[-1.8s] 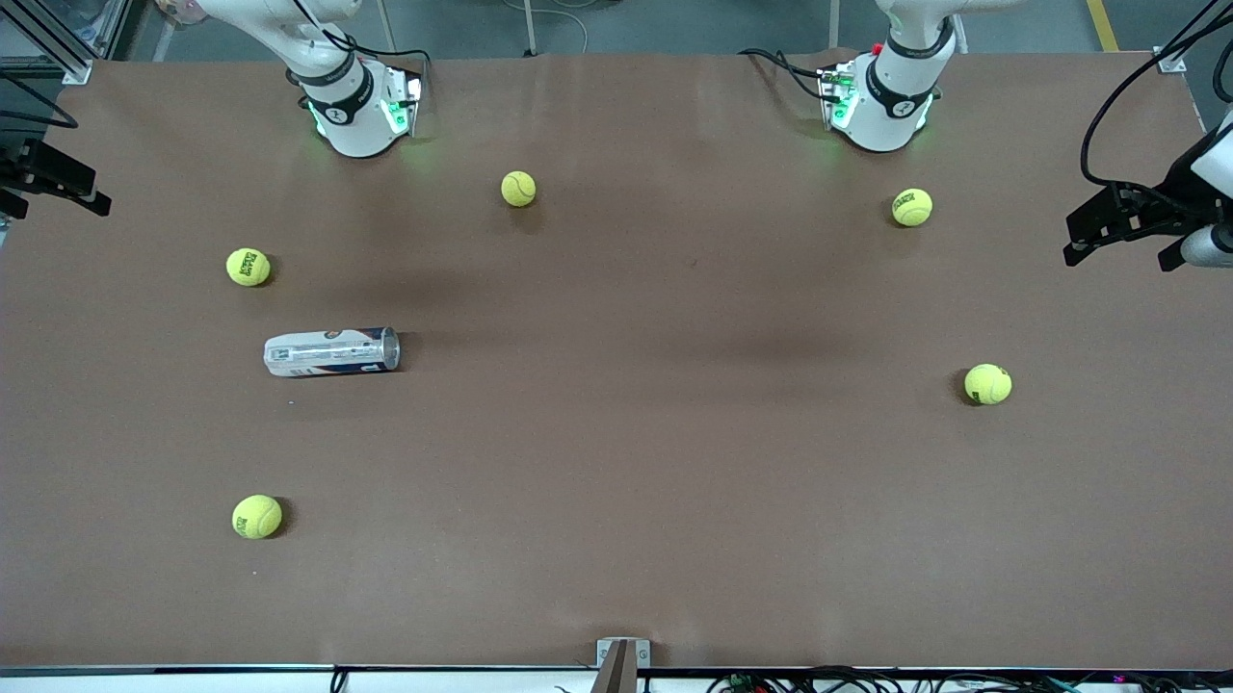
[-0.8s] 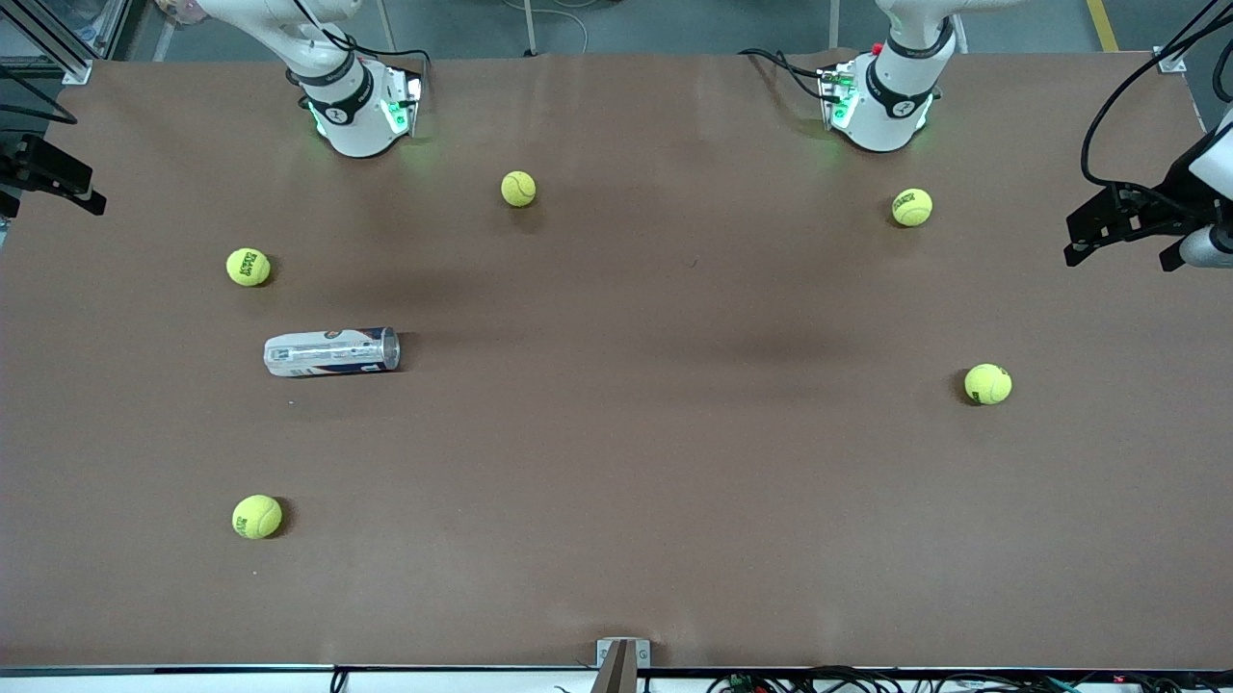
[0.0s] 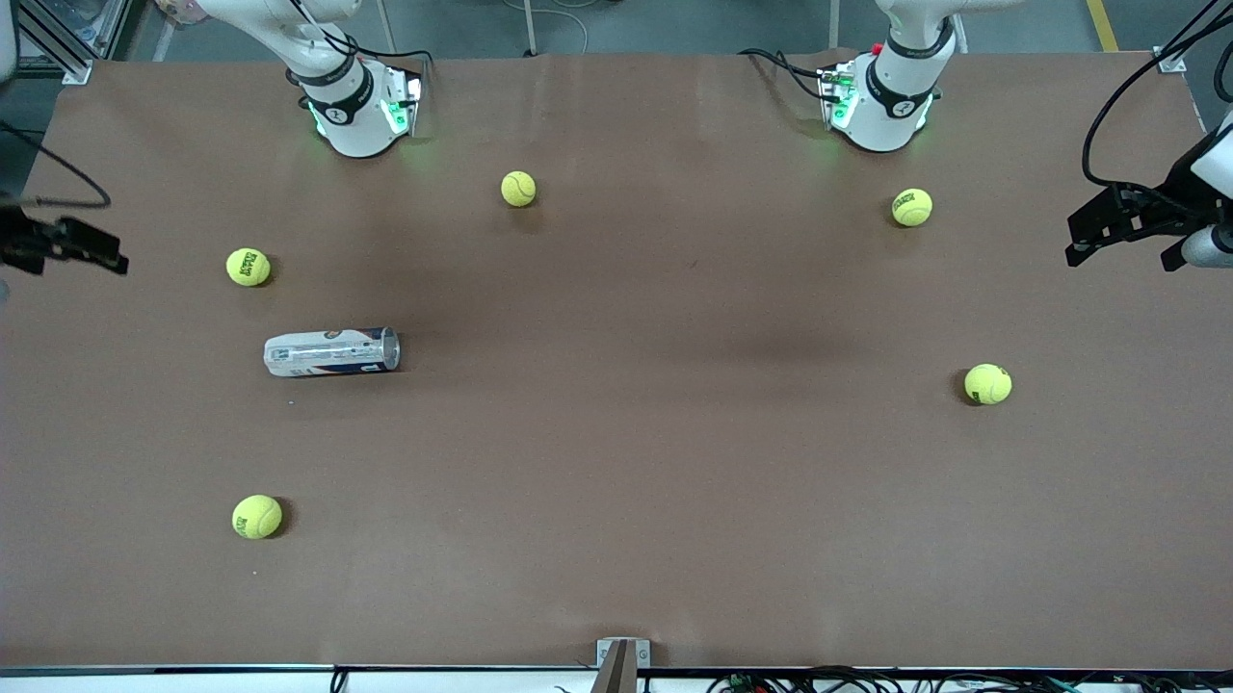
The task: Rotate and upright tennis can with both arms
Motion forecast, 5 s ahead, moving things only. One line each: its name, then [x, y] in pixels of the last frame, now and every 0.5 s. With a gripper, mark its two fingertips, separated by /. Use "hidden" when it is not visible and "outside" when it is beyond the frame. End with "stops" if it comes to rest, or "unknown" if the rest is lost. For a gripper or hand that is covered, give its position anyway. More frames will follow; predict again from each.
white and blue tennis can: [331, 352] [331, 352] [331, 352] [331, 352] [331, 352] [332, 352] [333, 352] [337, 350] [351, 346] [400, 343] [480, 345]
robot's right gripper: [44, 266]/[122, 266] [46, 305]/[115, 316] [75, 276]/[116, 326] [192, 293]/[201, 354] [268, 311]/[267, 366] [294, 332]/[289, 383] [312, 333]/[306, 381] [321, 333]/[314, 380] [334, 333]/[331, 370] [378, 327]/[376, 359] [481, 325]/[476, 358]

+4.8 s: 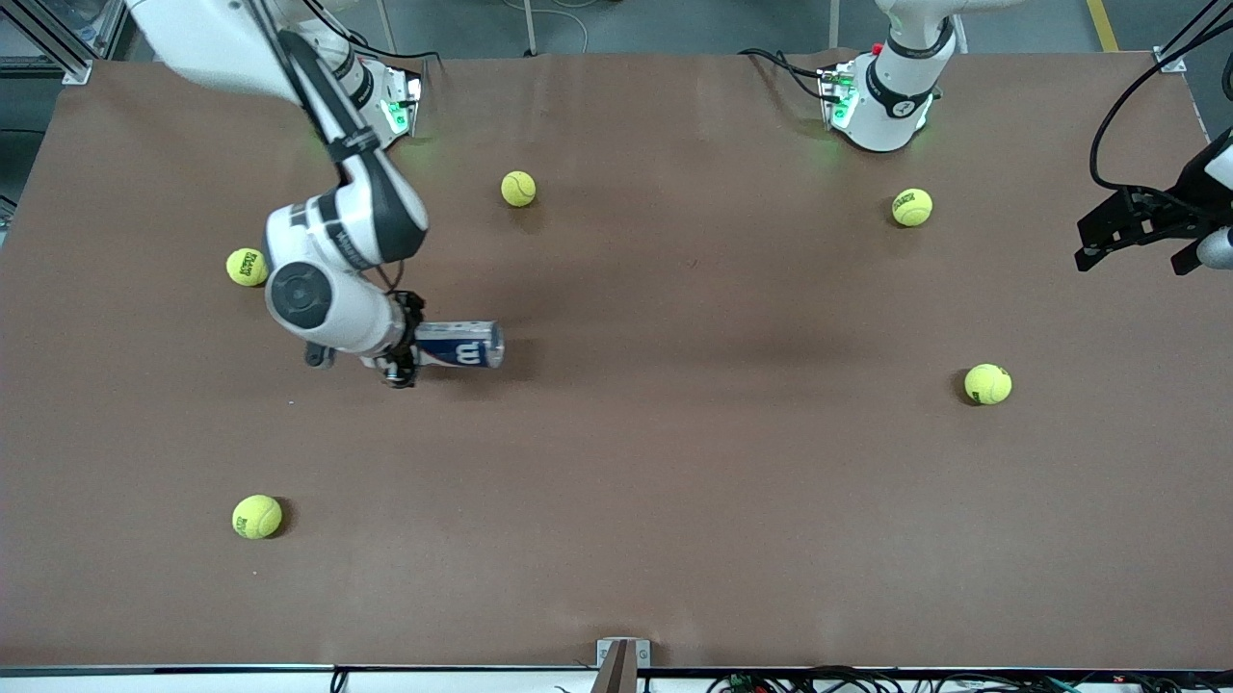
white and blue tennis can: [439, 345] [528, 346] [616, 348] [660, 348] [675, 348] stops
robot's left gripper: [1082, 265]/[1171, 268] [1083, 265]/[1172, 268] [1093, 266]/[1183, 268] [1101, 266]/[1192, 268] [1113, 280]/[1201, 278] [1027, 281]/[1095, 284] [904, 317]/[943, 316] [801, 340]/[823, 337] [753, 344]/[762, 347] [725, 341]/[736, 345] [705, 340]/[712, 342]
robot's right gripper: [424, 330]/[420, 363] [540, 330]/[533, 363] [613, 335]/[610, 366] [652, 344]/[652, 374] [659, 340]/[660, 371] [661, 332]/[664, 378] [665, 316]/[669, 364] [629, 328]/[643, 379] [498, 361]/[536, 409] [298, 387]/[355, 418] [119, 388]/[187, 397]

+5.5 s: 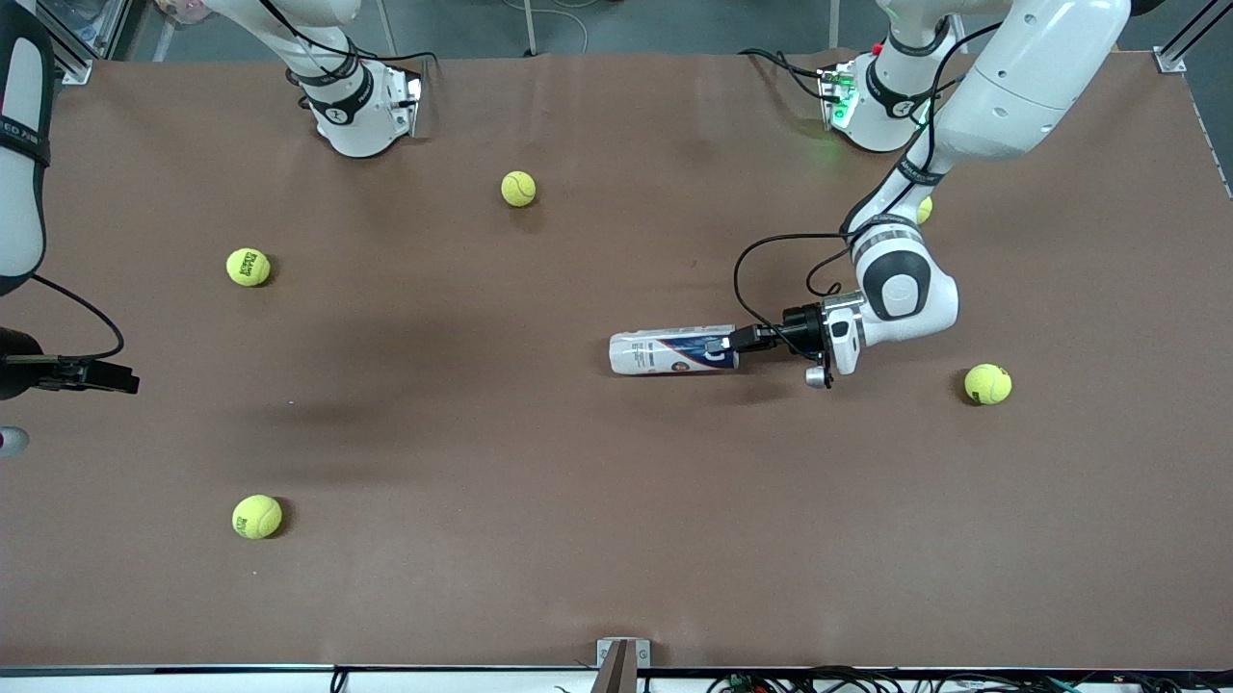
white and blue tennis can: [674, 350] [694, 354] [692, 333] [687, 310] [670, 290] stops
robot's left gripper: [709, 349]/[709, 349] [721, 357]/[721, 357] [738, 337]/[739, 336] [693, 308]/[695, 307] [654, 292]/[656, 291] [643, 301]/[665, 294] [650, 313]/[709, 290] [794, 339]/[863, 316] [955, 318]/[1033, 300] [1066, 292]/[1151, 284] [1088, 291]/[1174, 285]
robot's right gripper: [61, 382]/[132, 385] [66, 366]/[140, 369] [46, 309]/[125, 312] [63, 267]/[142, 269] [70, 227]/[148, 229] [48, 200]/[128, 203] [51, 198]/[130, 201] [37, 202]/[119, 204] stops

